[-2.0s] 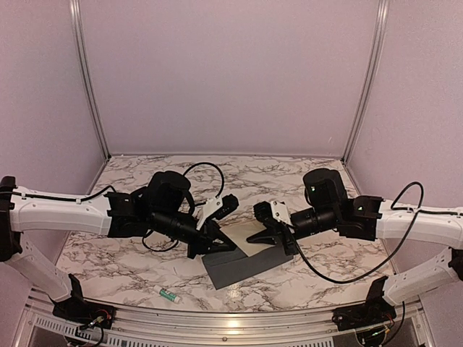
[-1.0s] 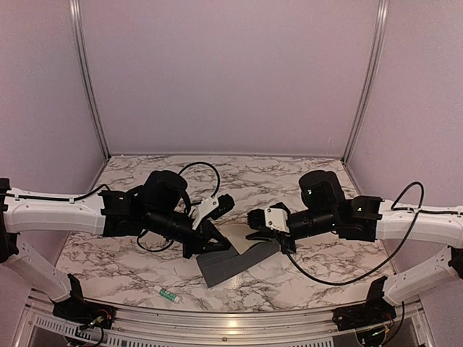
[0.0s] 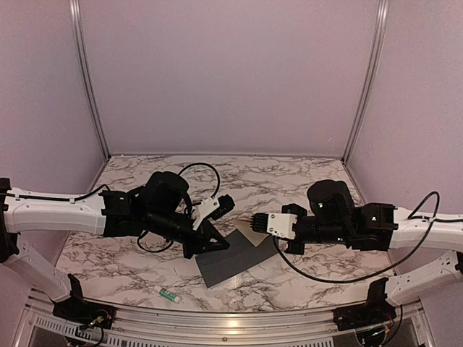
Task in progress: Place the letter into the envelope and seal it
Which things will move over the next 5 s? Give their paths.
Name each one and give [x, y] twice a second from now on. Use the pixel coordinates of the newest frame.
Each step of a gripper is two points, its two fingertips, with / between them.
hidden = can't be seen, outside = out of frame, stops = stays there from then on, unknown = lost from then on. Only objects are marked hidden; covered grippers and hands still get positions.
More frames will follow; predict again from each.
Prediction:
gray envelope: [236, 255] [243, 238] [237, 236] [235, 237] [231, 237] [226, 236] [232, 240] [235, 244] [236, 248] stops
cream folded letter: [258, 229] [255, 227] [253, 225] [246, 232] [239, 240] [233, 246] [238, 240] [241, 237] [242, 239] stops
robot's left gripper: [228, 246]/[228, 246] [231, 229]/[231, 229] [229, 233]/[229, 233] [229, 234]/[229, 234] [229, 235]/[229, 235] [227, 237]/[227, 237] [227, 233]/[227, 233] [230, 234]/[230, 234] stops
robot's right gripper: [261, 230]/[261, 230] [258, 230]/[258, 230] [258, 230]/[258, 230] [256, 231]/[256, 231] [251, 233]/[251, 233] [245, 241]/[244, 233] [255, 241]/[258, 209] [260, 247]/[263, 217] [250, 248]/[251, 224] [250, 235]/[250, 233] [250, 235]/[250, 235]

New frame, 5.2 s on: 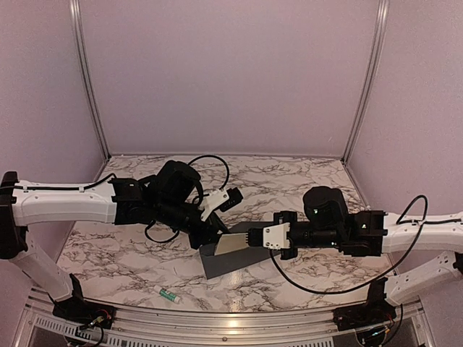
gray envelope: [237, 248] [237, 247] [237, 246] [236, 246] [234, 248] [231, 245] [236, 244] [242, 231] [250, 209] [253, 181] [256, 163]
cream folded letter: [244, 241] [245, 242] [242, 247] [240, 252] [236, 254] [233, 252] [239, 249] [246, 235] [253, 214] [257, 188] [260, 172]
robot's left gripper: [231, 238]/[231, 238] [231, 239]/[231, 239] [232, 239]/[232, 239] [232, 240]/[232, 240] [231, 242]/[231, 242] [230, 243]/[230, 243] [233, 237]/[233, 237] [241, 223]/[241, 223] [236, 201]/[236, 201] [231, 175]/[231, 175] [229, 159]/[229, 159]
robot's right gripper: [253, 234]/[253, 234] [254, 235]/[254, 235] [249, 244]/[249, 244] [245, 250]/[245, 250] [241, 254]/[241, 254] [236, 258]/[236, 255] [246, 245]/[248, 218] [260, 223]/[282, 195] [288, 202]/[312, 193] [293, 196]/[303, 189] [285, 187]/[288, 181]

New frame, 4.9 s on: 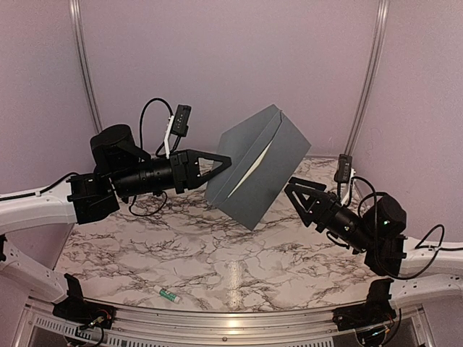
gray envelope: [256, 164] [256, 157] [253, 160] [247, 179] [239, 219] [249, 255] [252, 258] [250, 259] [238, 260] stops
cream folded letter: [260, 173] [258, 166] [250, 168] [247, 183] [243, 222] [251, 256] [255, 259] [254, 261] [243, 262] stops
robot's left gripper: [229, 161]/[229, 161] [225, 153]/[225, 153] [219, 158]/[219, 158] [213, 176]/[221, 177] [195, 186]/[213, 189] [218, 224]/[232, 230] [229, 240]/[244, 243] [230, 249]/[245, 251] [233, 250]/[248, 251] [229, 252]/[244, 253] [226, 256]/[241, 257]
robot's right gripper: [288, 187]/[291, 180] [279, 180]/[280, 175] [276, 177]/[276, 177] [266, 183]/[266, 183] [254, 221]/[254, 221] [261, 241]/[263, 241] [263, 250]/[273, 250] [260, 256]/[271, 255] [253, 267]/[263, 264] stops

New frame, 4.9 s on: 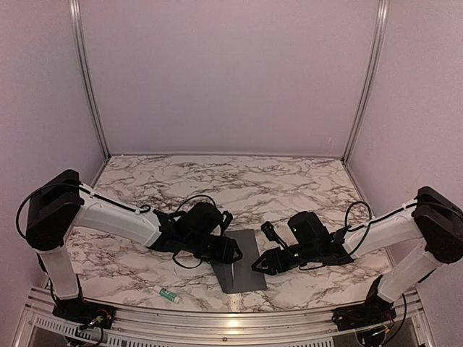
green and white glue stick: [169, 295] [169, 295] [169, 295] [169, 295] [169, 295] [169, 295] [169, 295] [169, 295] [169, 295] hidden [195, 275]
white glue cap: [158, 289] [158, 289] [158, 289] [158, 289] [158, 289] [158, 289] [158, 289] [158, 289] [158, 289] hidden [182, 269]
robot's left gripper: [226, 256]/[241, 257] [229, 260]/[243, 261] [229, 262]/[244, 263] [231, 258]/[245, 260] [225, 243]/[241, 246] [188, 224]/[207, 228] [146, 222]/[173, 226] [134, 225]/[160, 228] [131, 227]/[158, 229] [134, 229]/[161, 234] [154, 221]/[176, 232]
robot's right gripper: [252, 268]/[262, 265] [252, 268]/[261, 265] [251, 267]/[260, 265] [250, 267]/[259, 265] [249, 266]/[258, 263] [251, 246]/[263, 242] [207, 268]/[220, 253] [163, 304]/[172, 287] [170, 306]/[176, 294] [182, 299]/[183, 296] [205, 280]/[206, 277]

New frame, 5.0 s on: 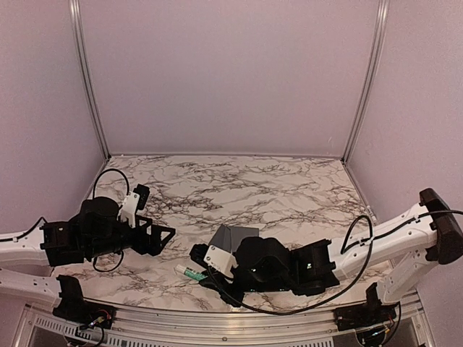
green and white glue stick: [193, 275] [220, 272] [225, 269] [227, 266] [229, 267] [234, 246] [236, 213] [238, 199] [246, 201] stops
white glue cap: [180, 269] [206, 265] [210, 263] [212, 260] [214, 261] [218, 244] [216, 213] [217, 202] [222, 204] stops
robot's left gripper: [151, 222]/[174, 232] [204, 236]/[207, 264] [215, 257]/[210, 277] [219, 257]/[217, 272] [219, 264]/[219, 268] [227, 245]/[227, 249] [226, 211]/[225, 215] [228, 199]/[226, 204] [232, 203]/[230, 207] [236, 202]/[234, 206] [237, 202]/[235, 207]
robot's right gripper: [202, 281]/[203, 278] [227, 277]/[228, 274] [232, 275]/[233, 272] [234, 272]/[235, 269] [235, 274]/[236, 271] [241, 253]/[254, 228] [248, 228]/[260, 201] [238, 213]/[245, 189] [237, 199]/[241, 189] [234, 200]/[239, 189] [237, 197]/[239, 192]

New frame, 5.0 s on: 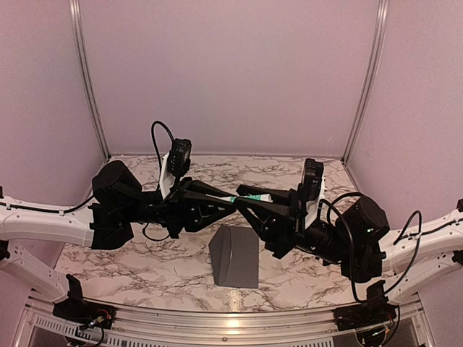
green and white glue stick: [247, 200] [248, 199] [244, 202] [252, 200] [271, 194] [283, 189] [268, 200] [247, 215] [242, 227] [238, 235] [231, 241]
white glue cap: [225, 202] [228, 201] [224, 204] [223, 207] [222, 208] [215, 208] [200, 207] hidden hidden hidden hidden
robot's left gripper: [237, 202]/[235, 207] [227, 194]/[222, 211] [230, 201]/[224, 215] [227, 207]/[225, 210] [227, 210]/[225, 214] [220, 204]/[219, 207] [192, 212]/[196, 213] [183, 245]/[188, 246] [172, 241]/[196, 247] [193, 229]/[213, 250] [211, 234]/[221, 262]
robot's right gripper: [237, 197]/[239, 192] [240, 195]/[242, 191] [236, 199]/[238, 194] [233, 201]/[235, 197] [247, 203]/[249, 199] [280, 187]/[280, 183] [257, 199]/[259, 196] [233, 216]/[236, 214] [234, 225]/[237, 223] [227, 233]/[230, 230] [221, 241]/[222, 239]

